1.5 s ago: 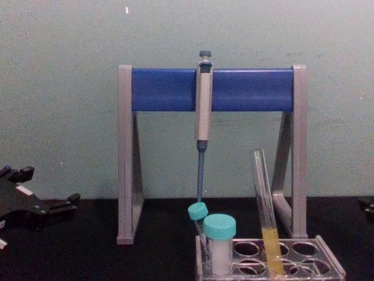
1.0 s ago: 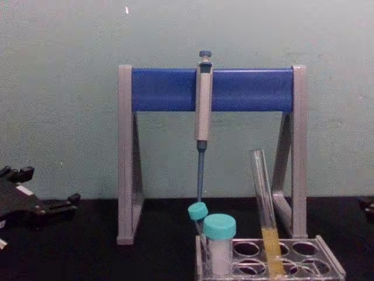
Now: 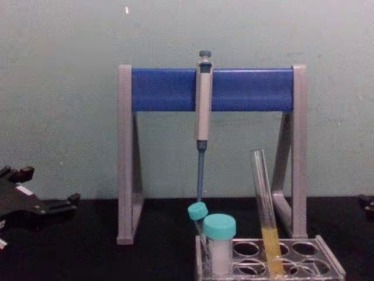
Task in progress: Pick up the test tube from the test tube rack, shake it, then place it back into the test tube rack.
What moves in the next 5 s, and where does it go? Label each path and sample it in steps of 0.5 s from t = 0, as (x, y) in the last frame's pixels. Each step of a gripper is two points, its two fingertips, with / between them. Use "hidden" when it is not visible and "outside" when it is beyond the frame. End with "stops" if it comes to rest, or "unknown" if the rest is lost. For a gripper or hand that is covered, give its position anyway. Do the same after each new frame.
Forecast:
robot's right gripper: (364, 199)/outside (359, 174)/outside (336, 171)/outside (290, 178)/(328, 152) (255, 189)/(290, 166) (244, 197)/(278, 178) (242, 198)/(276, 177) (240, 198)/(273, 177) (240, 198)/(273, 176) (243, 195)/(269, 178) (252, 190)/(263, 183)

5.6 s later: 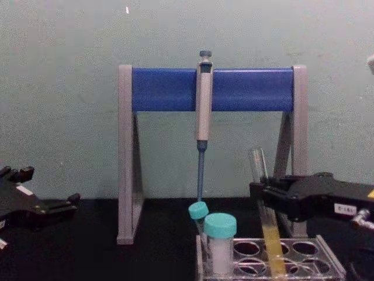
glass test tube with yellow liquid: (268, 217) (275, 170) (288, 127) (275, 145) (278, 161) (327, 164) (300, 141) (286, 155) (304, 167) (302, 150) (294, 133)
robot's right gripper: (254, 188)/(262, 183) (266, 136)/(274, 133) (282, 93)/(291, 90) (267, 98)/(275, 94) (266, 126)/(273, 121) (320, 133)/(328, 127) (289, 108)/(299, 102) (269, 110)/(276, 108) (316, 142)/(324, 138) (319, 123)/(328, 118) (284, 98)/(293, 95)

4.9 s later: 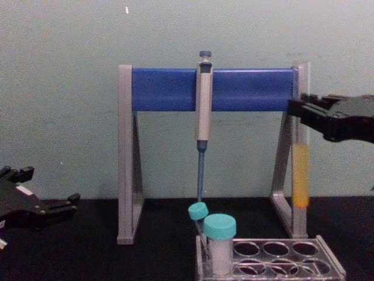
glass test tube with yellow liquid: (300, 135) (282, 132) (316, 147) (322, 143) (297, 145) (286, 154) (283, 166) (278, 180) (272, 197) (270, 210) (269, 216)
robot's right gripper: (293, 104)/(302, 100) (271, 92)/(278, 90) (316, 111)/(323, 107) (313, 105)/(321, 101) (277, 103)/(285, 99) (282, 116)/(289, 113) (276, 130)/(284, 126) (270, 145)/(277, 141) (263, 164)/(270, 160) (259, 177)/(266, 173) (258, 185)/(264, 180)

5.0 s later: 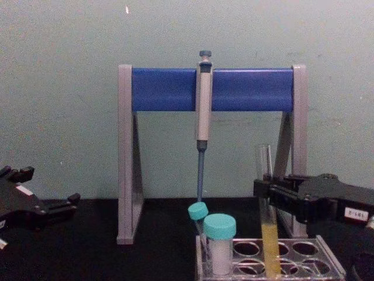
robot's right gripper: (258, 185)/(264, 180) (257, 189)/(264, 184) (257, 190)/(264, 185) (251, 192)/(267, 181) (246, 197)/(274, 177) (254, 162)/(286, 144) (324, 139)/(371, 130) (333, 195)/outside stops

